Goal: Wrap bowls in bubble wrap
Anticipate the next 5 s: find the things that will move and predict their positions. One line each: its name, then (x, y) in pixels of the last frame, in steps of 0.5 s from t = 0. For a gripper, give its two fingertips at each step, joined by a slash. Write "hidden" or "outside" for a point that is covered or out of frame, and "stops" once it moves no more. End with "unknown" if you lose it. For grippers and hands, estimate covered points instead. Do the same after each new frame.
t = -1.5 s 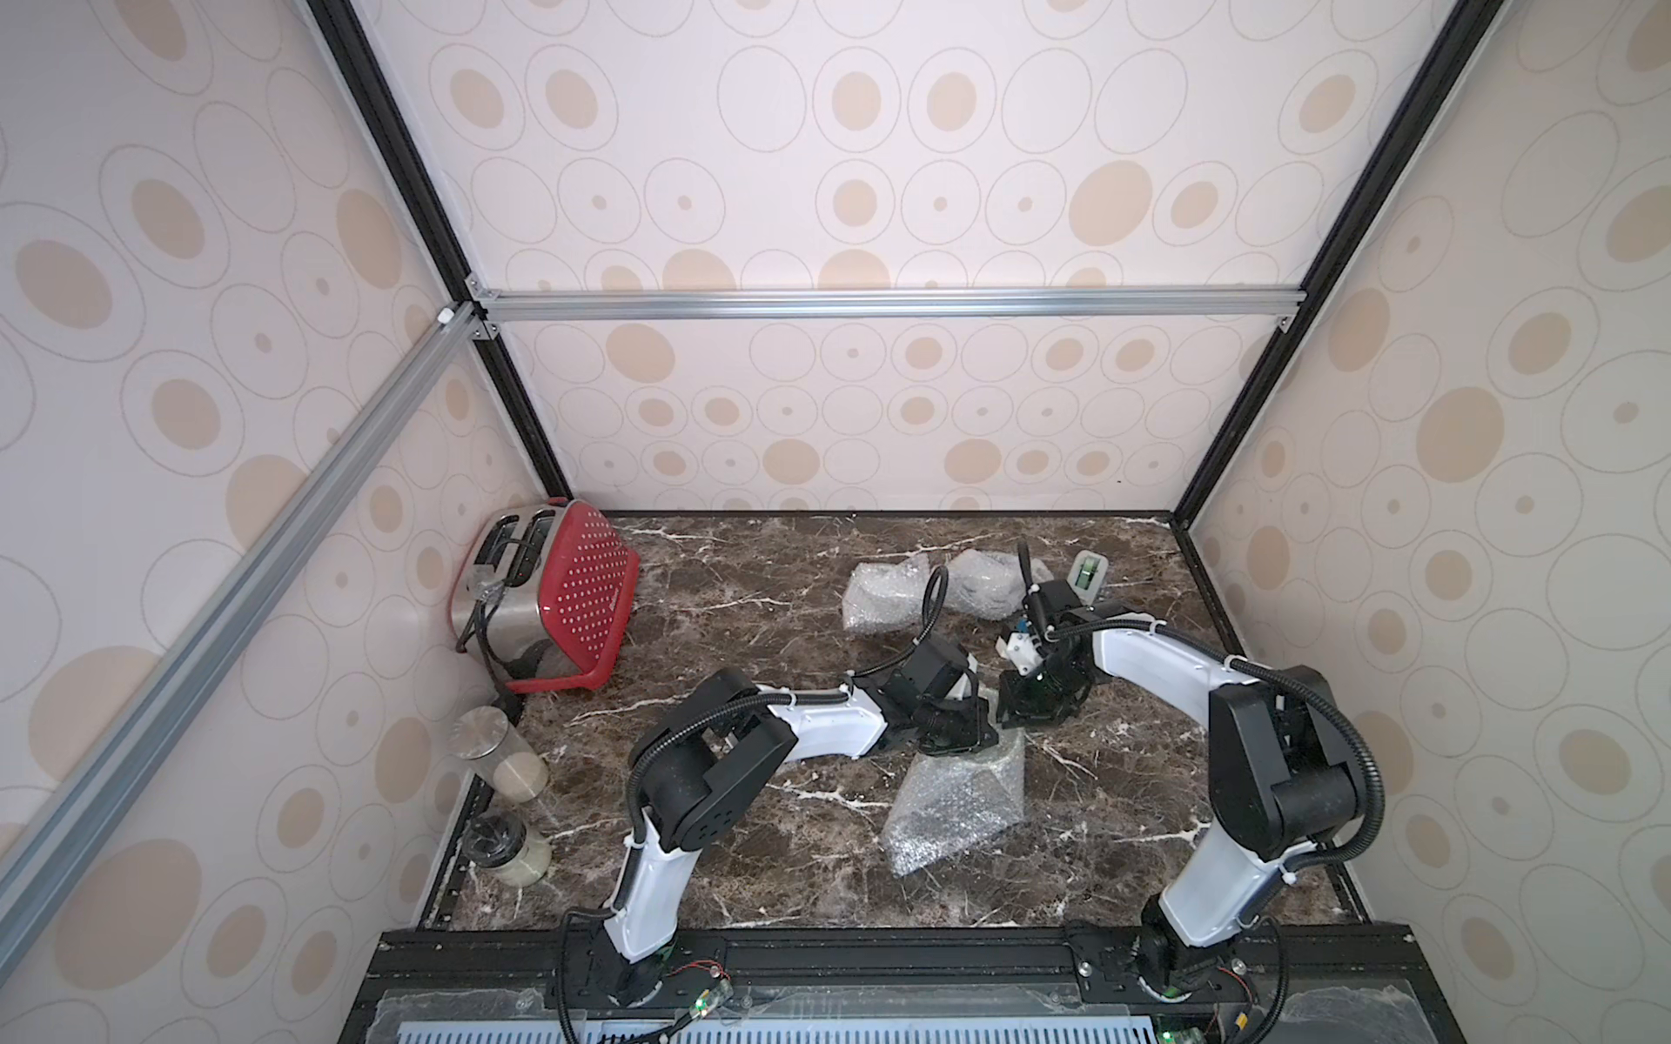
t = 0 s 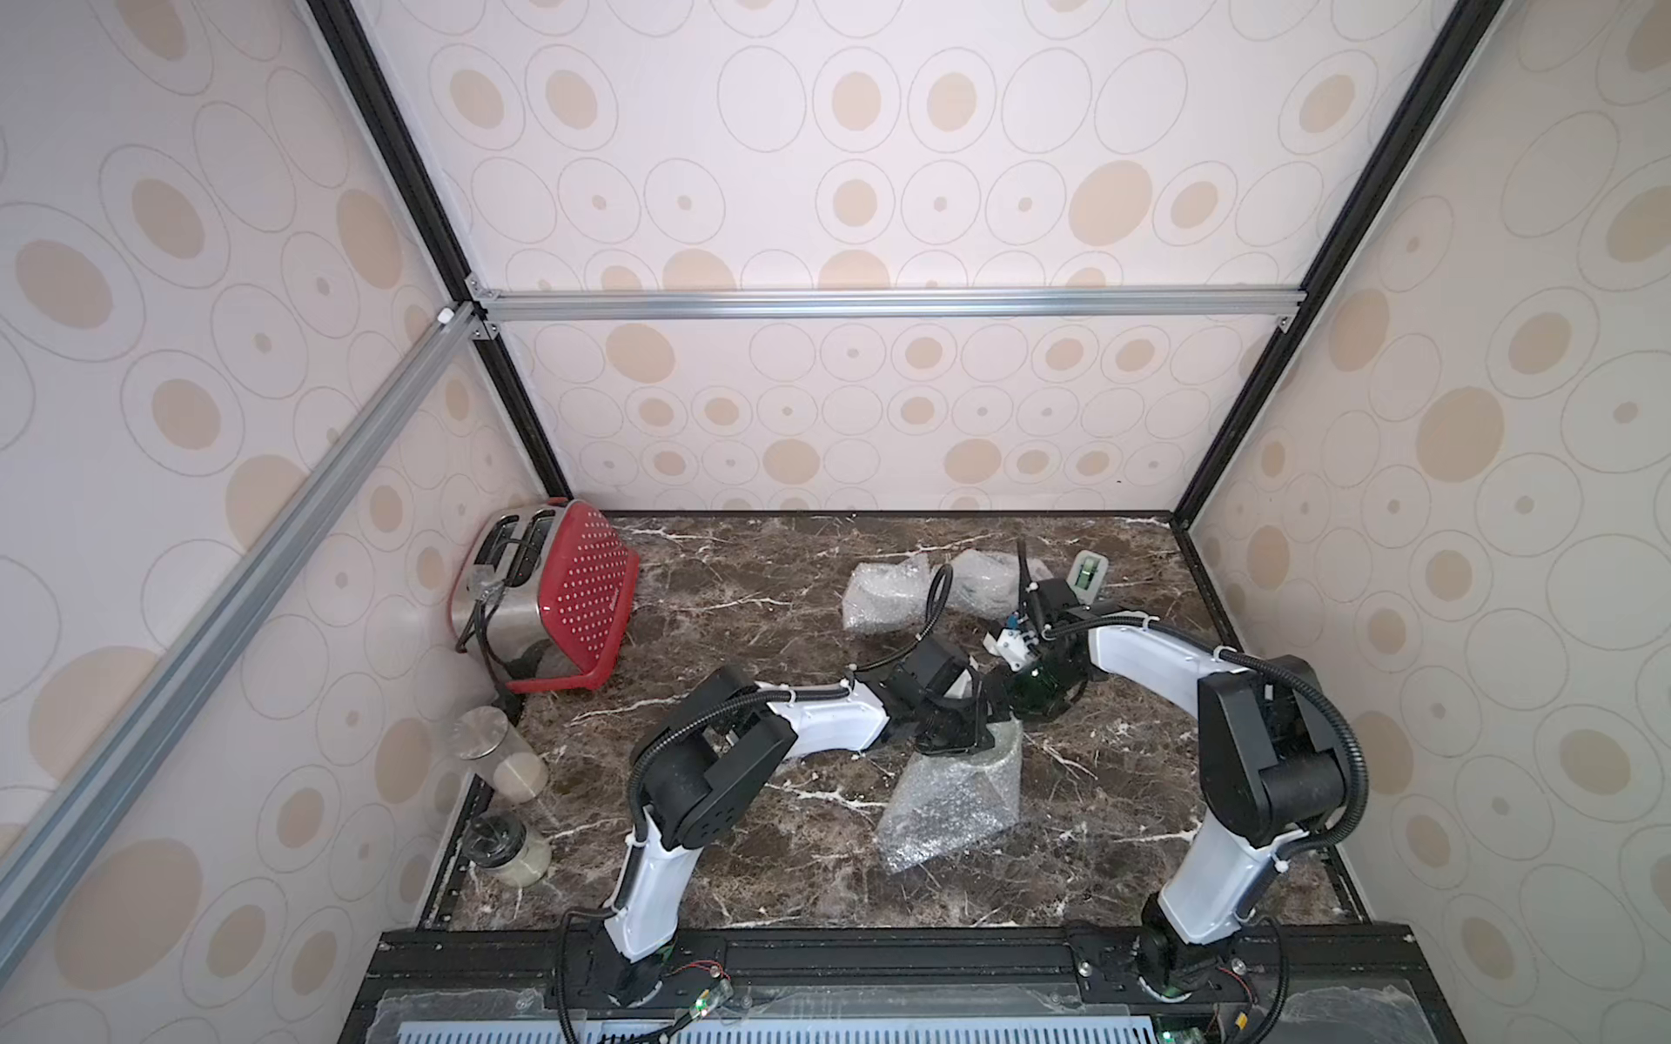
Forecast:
clear bubble wrap sheet: (956, 783) (957, 769) (958, 755) (958, 746) (958, 746) (972, 734) (981, 728) (977, 732) stops
robot's left gripper: (992, 746)/(993, 746) (957, 734)/(980, 732) (859, 739)/(890, 732) (866, 777)/(891, 772) (890, 775)/(893, 774) (933, 731)/(934, 730) (964, 699)/(965, 699) (972, 707)/(974, 707) stops
robot's right gripper: (977, 720)/(1004, 721) (992, 727)/(1001, 727) (1002, 722)/(1010, 722) (1010, 719)/(1018, 720) (1011, 719)/(1018, 720) (1011, 720)/(1018, 721) (1003, 724)/(1010, 724) (991, 728)/(998, 727) stops

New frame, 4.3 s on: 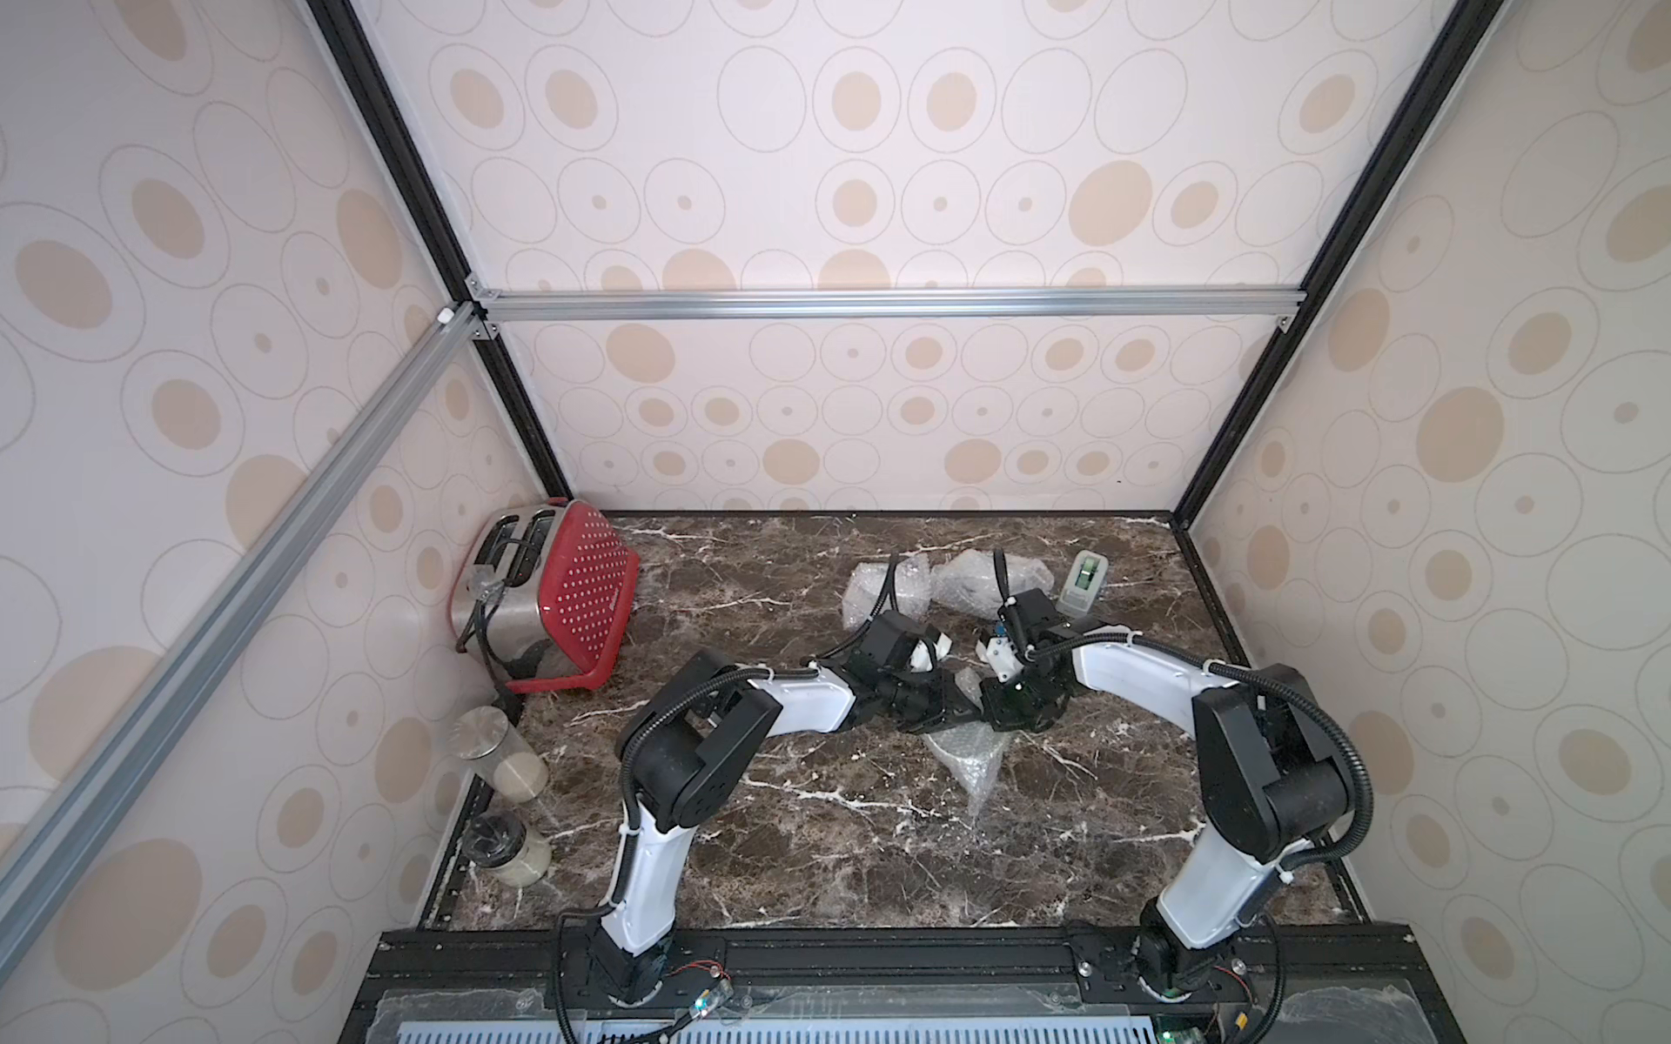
robot's left gripper: (973, 717)/(978, 714) (975, 716)/(980, 714) (923, 699)/(972, 684) (939, 691)/(972, 681) (926, 688)/(967, 676) (915, 652)/(953, 644) (852, 721)/(896, 711) (900, 724)/(934, 709) (915, 719)/(950, 703) (925, 731)/(960, 715) (935, 724)/(963, 713)

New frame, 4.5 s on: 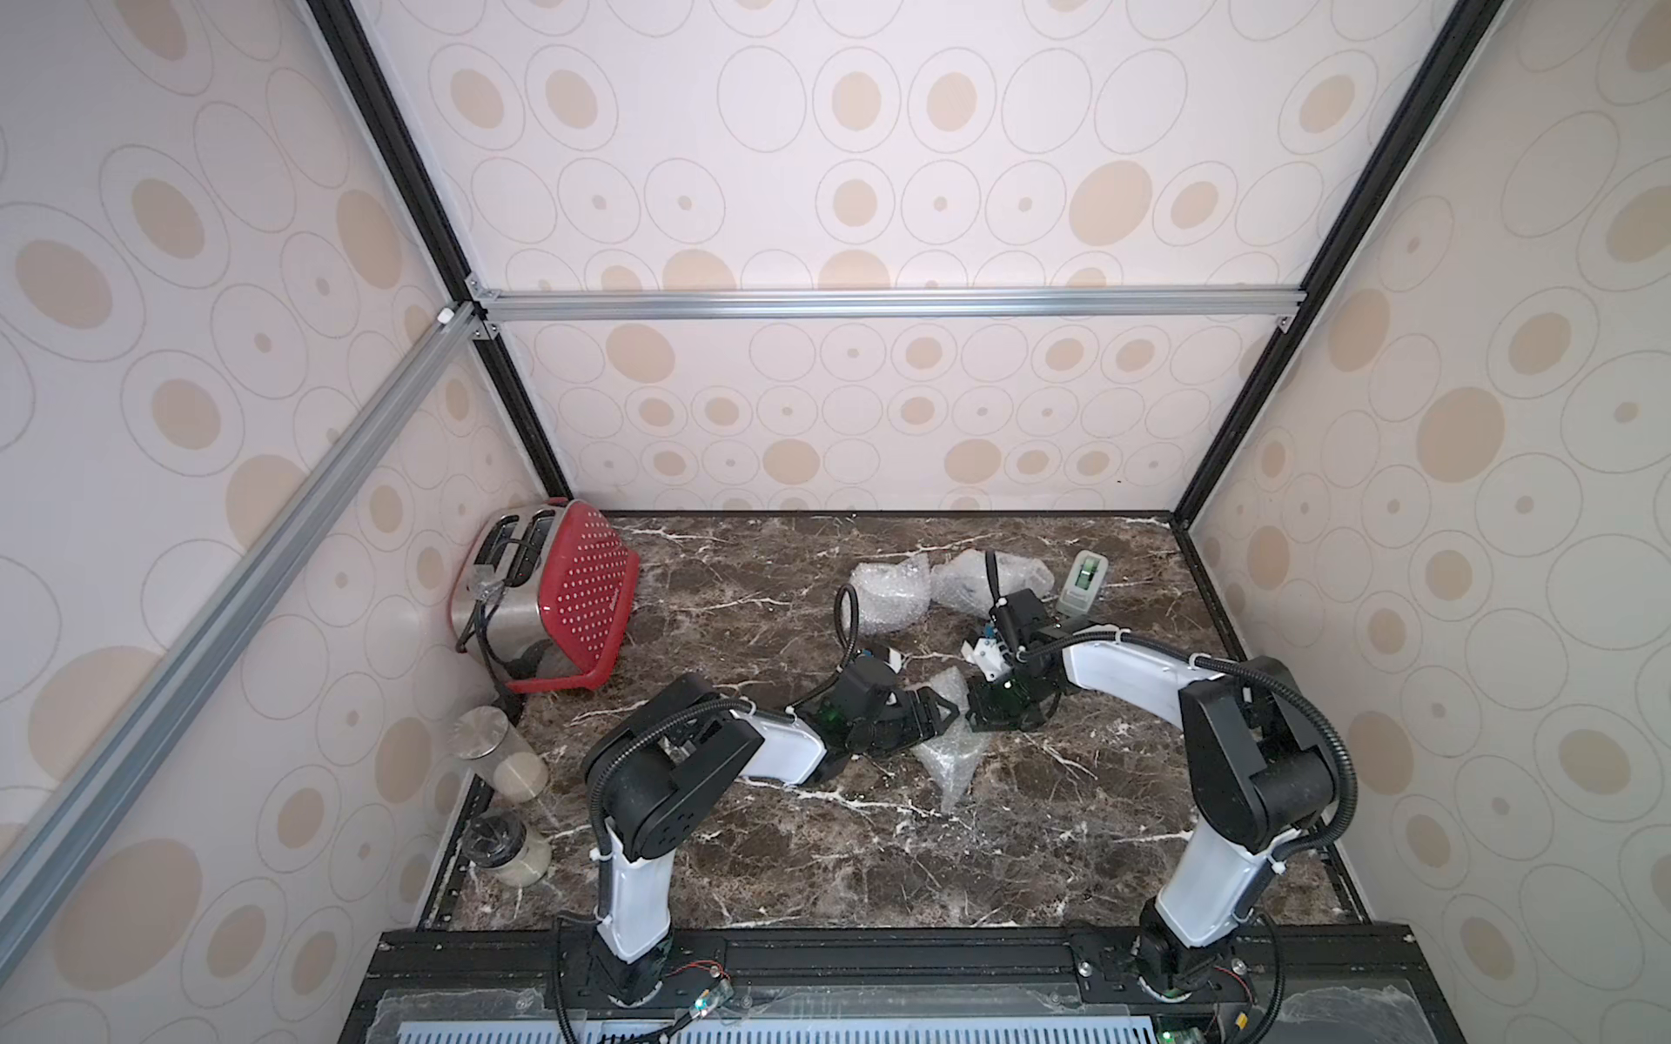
robot's left gripper: (925, 731)/(960, 715) (935, 724)/(963, 713) (920, 740)/(951, 732) (913, 738)/(945, 730) (913, 739)/(945, 731) (914, 739)/(946, 731) (914, 738)/(946, 729) (914, 737)/(947, 729) (914, 737)/(947, 729) (902, 717)/(941, 708) (868, 735)/(906, 726)
robot's right gripper: (963, 729)/(970, 729) (971, 725)/(979, 724) (958, 728)/(982, 729) (1003, 681)/(1027, 688) (1098, 625)/(1114, 641) (1089, 577)/(1100, 590) (1003, 624)/(1029, 633) (955, 717)/(988, 717) (959, 730)/(982, 729) stops

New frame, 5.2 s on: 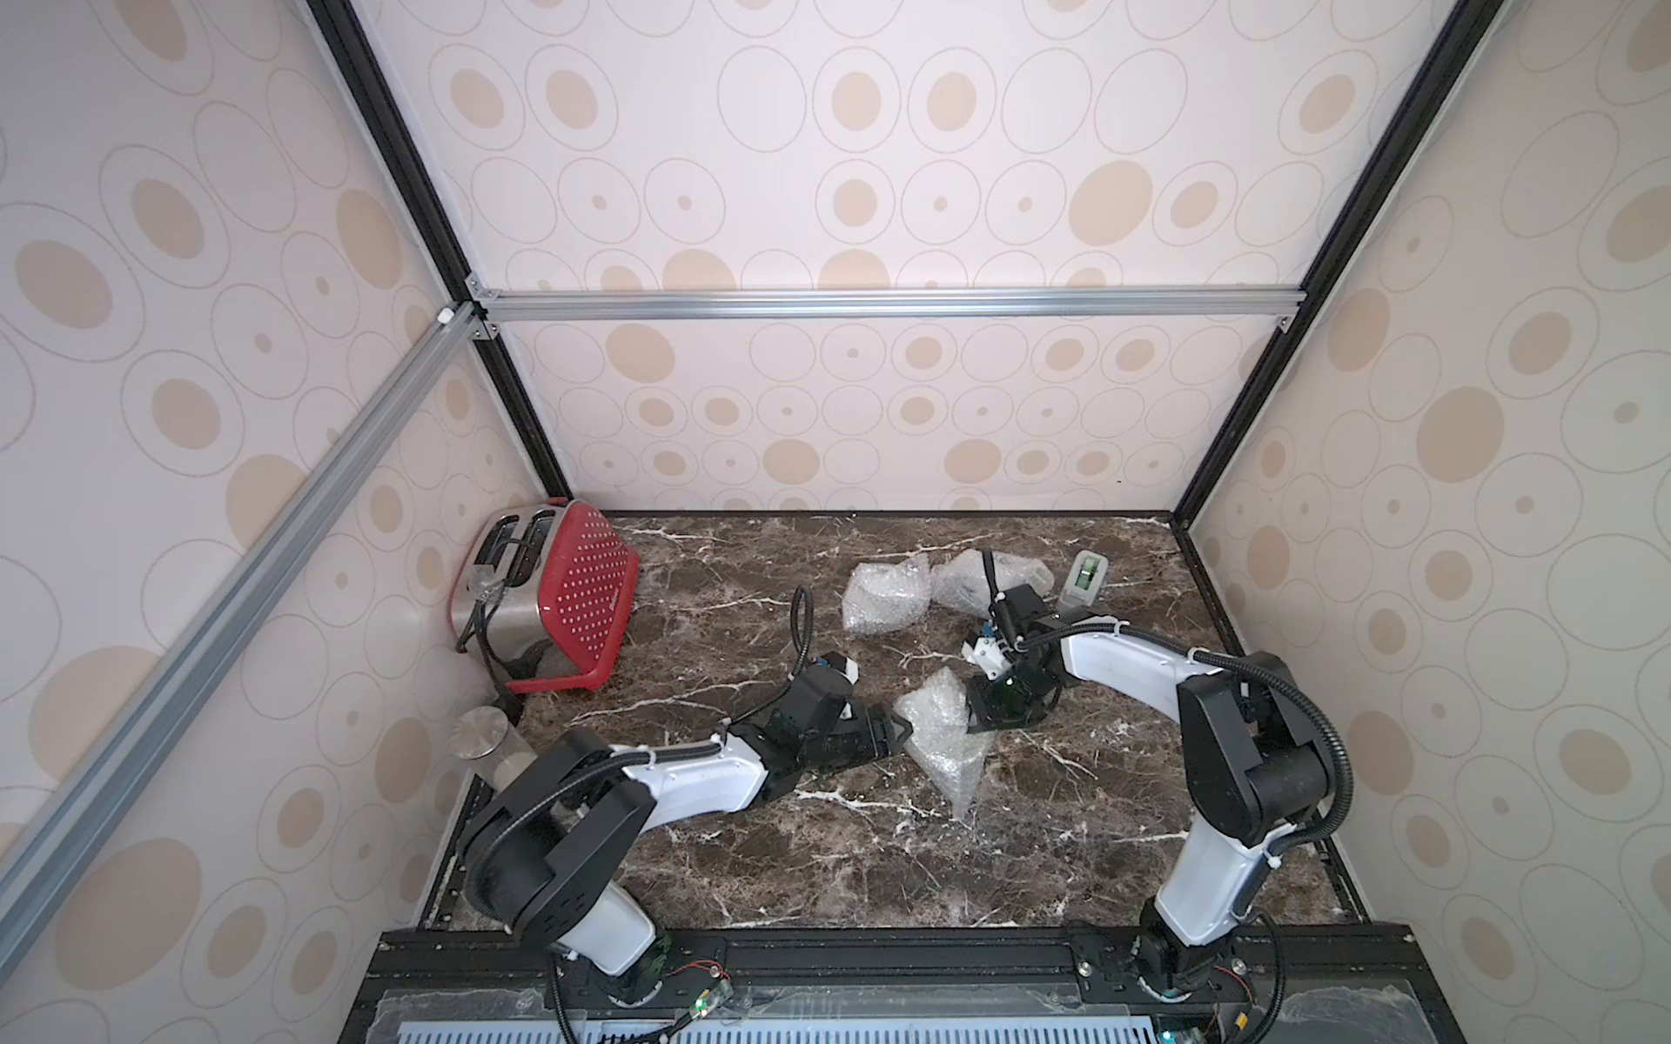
robot's right gripper: (965, 729)/(985, 728) (965, 728)/(986, 727) (1009, 669)/(1034, 674) (958, 703)/(977, 702) (957, 722)/(963, 722) (974, 715)/(975, 715) (987, 729)/(988, 730) (979, 716)/(992, 719) (1069, 646)/(1089, 658) (1091, 584)/(1103, 596) (1080, 570)/(1089, 581)

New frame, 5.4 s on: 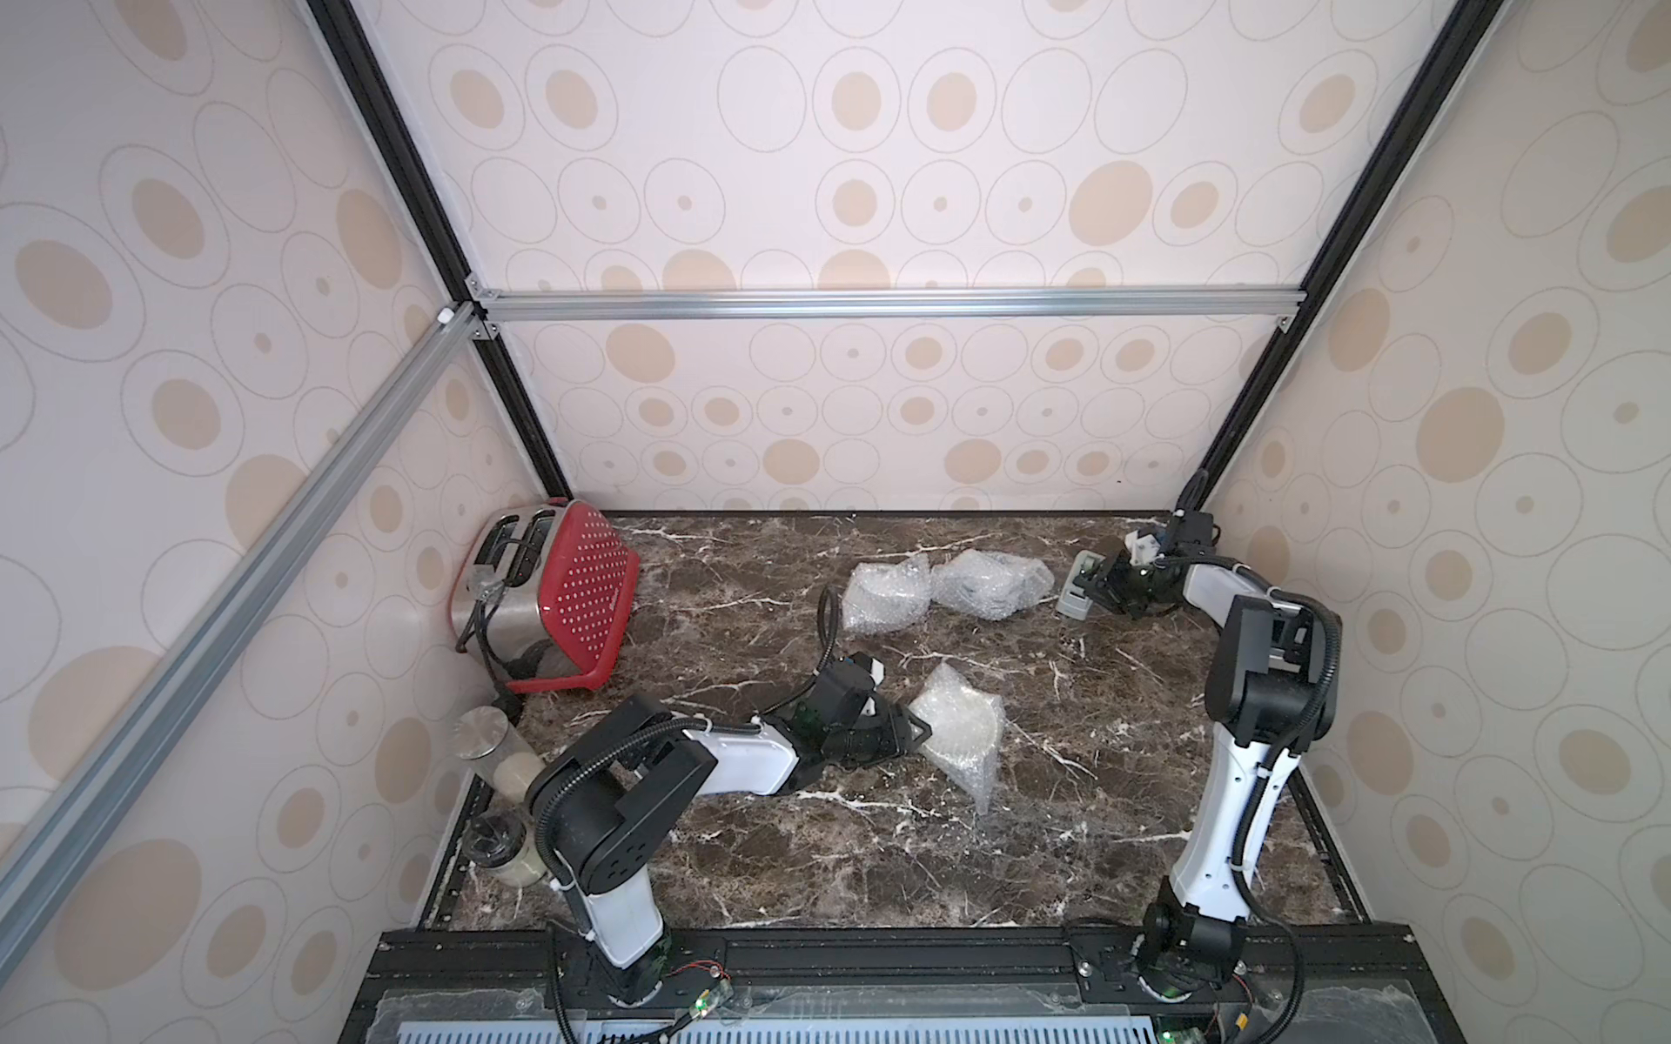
robot's right gripper: (1076, 582)/(1084, 592) (1077, 586)/(1081, 590) (1078, 586)/(1079, 587) (1082, 588)/(1082, 588) (1068, 622)/(1069, 622) (1073, 633)/(1074, 633) (1091, 645)/(1092, 646) (1055, 621)/(1056, 622) (987, 685)/(988, 686) (961, 729)/(963, 730) (967, 732)/(969, 734)

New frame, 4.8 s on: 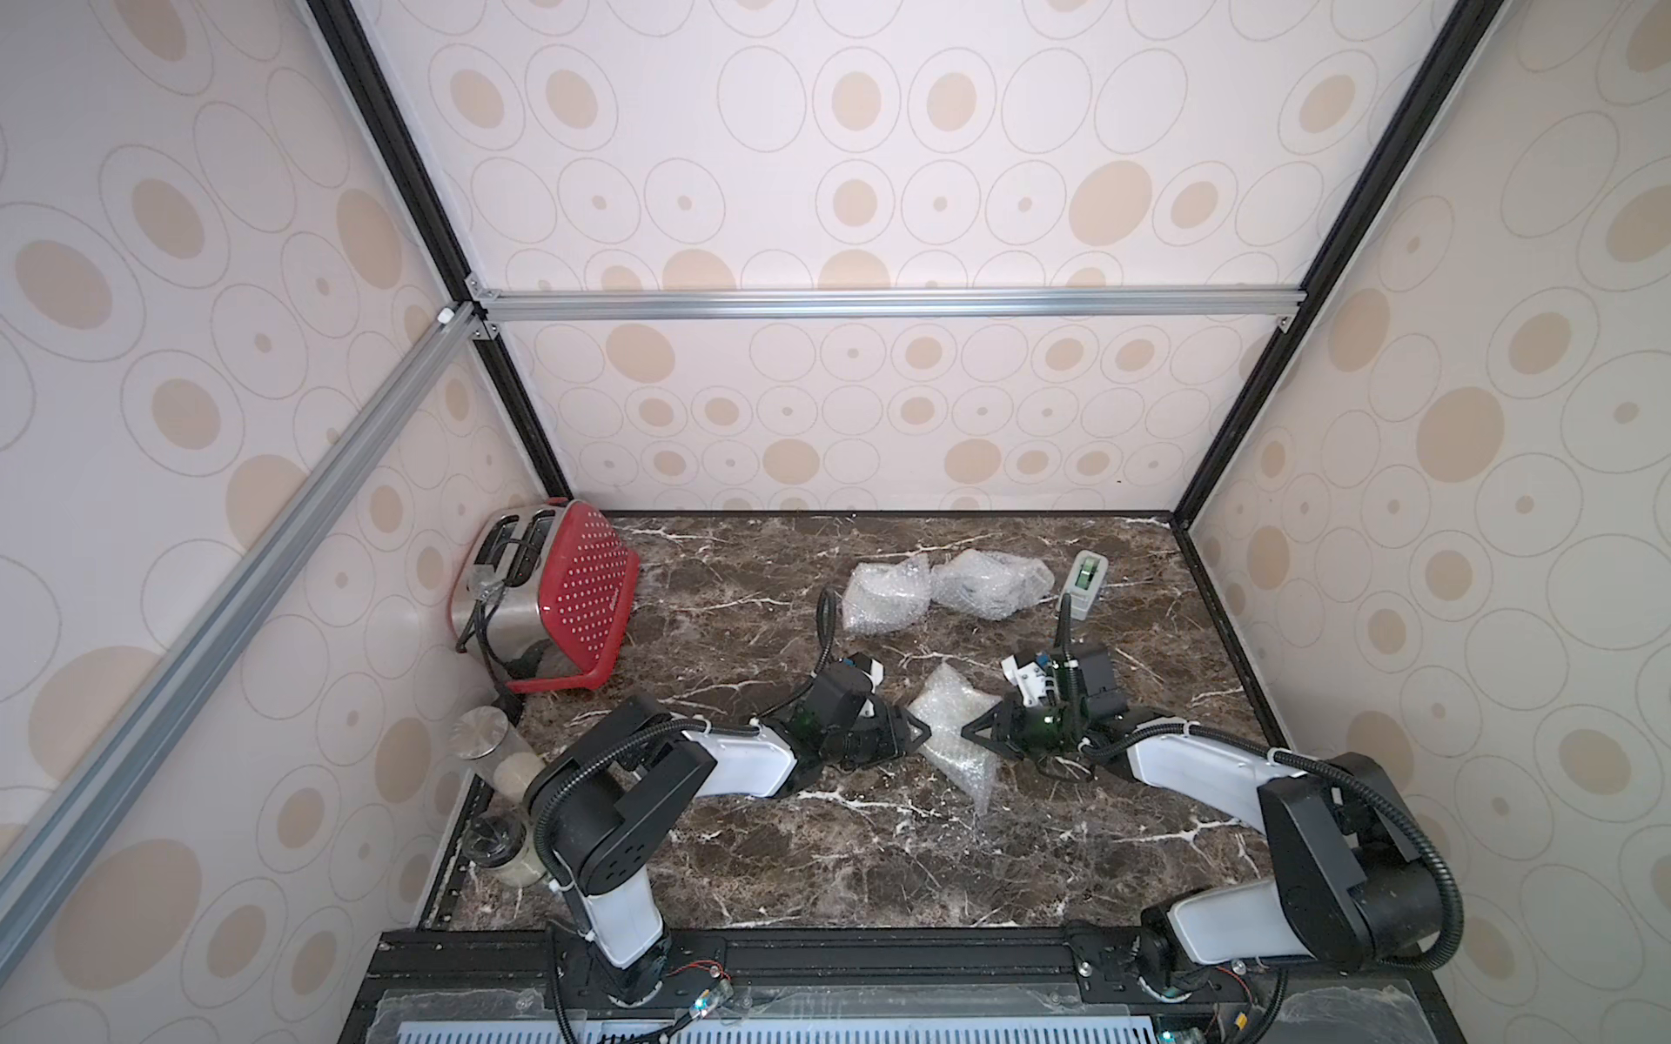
robot's right gripper: (963, 732)/(965, 734) (964, 729)/(971, 734) (966, 724)/(988, 734) (980, 706)/(1005, 710) (947, 696)/(965, 692) (938, 711)/(959, 701) (971, 699)/(1014, 683) (958, 735)/(1004, 720) (962, 706)/(1007, 695) (963, 695)/(1007, 690) (973, 714)/(1016, 712)

